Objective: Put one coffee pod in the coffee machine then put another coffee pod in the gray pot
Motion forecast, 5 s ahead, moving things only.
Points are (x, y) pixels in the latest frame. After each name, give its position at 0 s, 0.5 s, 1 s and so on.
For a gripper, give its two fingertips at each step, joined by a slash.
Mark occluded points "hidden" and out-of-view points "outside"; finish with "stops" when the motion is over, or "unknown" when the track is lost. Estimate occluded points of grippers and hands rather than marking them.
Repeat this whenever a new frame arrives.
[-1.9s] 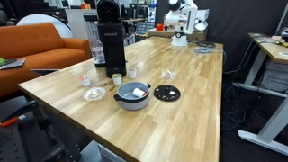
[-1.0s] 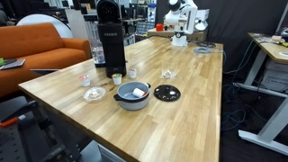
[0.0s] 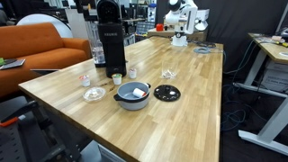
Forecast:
gripper: (88, 16)/(81, 13) (75, 33)/(70, 30) (72, 36)/(69, 33) (80, 42)/(73, 36) (76, 55)/(68, 48) (76, 54)/(69, 48) (78, 63)/(69, 58) (77, 69)/(67, 64) (82, 66)/(71, 61) (87, 70)/(77, 63) (81, 78)/(70, 71)

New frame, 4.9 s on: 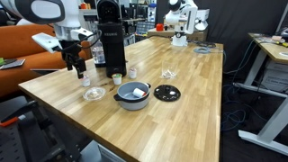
white coffee pod with red lid: (85, 81) (85, 81) (85, 81) (85, 81) (85, 81) (85, 81) (85, 81) (85, 80) (84, 78) (83, 74) (81, 60)
gripper: (81, 77)/(71, 70) (83, 84)/(71, 78) (87, 79)/(75, 74) (87, 83)/(74, 78) (87, 83)/(75, 78) (88, 83)/(76, 78) (90, 81)/(78, 77) (90, 80)/(82, 77) (88, 79)/(84, 77) (86, 72)/(84, 71) (85, 59)/(83, 59)

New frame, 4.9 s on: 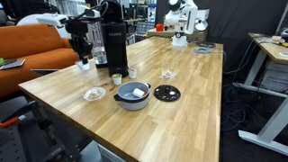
white coffee pod with red lid: (83, 65) (77, 45) (72, 23) (77, 6) (92, 6) (100, 9) (106, 13) (105, 17) (106, 15) (107, 14) (108, 13)
gripper: (86, 63)/(84, 62) (82, 48)/(80, 47) (74, 18)/(72, 18) (78, 1)/(76, 2) (95, 2)/(93, 2) (104, 7)/(101, 7) (108, 9)/(106, 9) (108, 15)/(105, 15) (108, 13)/(105, 13) (109, 10)/(106, 10) (111, 10)/(109, 10)

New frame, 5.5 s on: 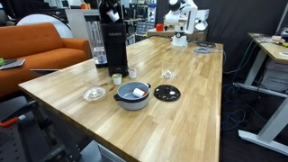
white coffee pod with red lid: (113, 15) (112, 20) stops
gripper: (116, 12)/(113, 12) (115, 19)/(112, 18) (116, 20)/(110, 19) (116, 11)/(102, 11) (104, 0)/(89, 0) (102, 3)/(88, 4) (104, 6)/(90, 6) (104, 6)/(89, 6) (104, 12)/(89, 12) (110, 29)/(96, 27) (109, 29)/(96, 27)

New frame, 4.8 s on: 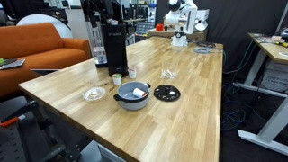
gripper: (110, 28)/(96, 27) (109, 36)/(95, 33) (112, 48)/(97, 44) (113, 56)/(99, 50) (115, 58)/(101, 51) (115, 59)/(101, 53) (113, 69)/(99, 63) (115, 73)/(101, 67) (116, 78)/(102, 72) (118, 76)/(104, 71) (120, 78)/(107, 72)

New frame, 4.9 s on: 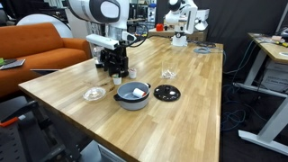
white coffee pod with green lid: (117, 79) (117, 79) (117, 79) (118, 76) (119, 64) (111, 60) (108, 57) (114, 55) (114, 53) (113, 52) (114, 55)
gripper: (120, 77)/(106, 71) (122, 79)/(109, 74) (120, 79)/(112, 76) (121, 77)/(114, 74) (123, 63)/(115, 61) (113, 56)/(106, 54) (109, 54)/(102, 52) (116, 54)/(111, 49) (115, 52)/(111, 47) stops

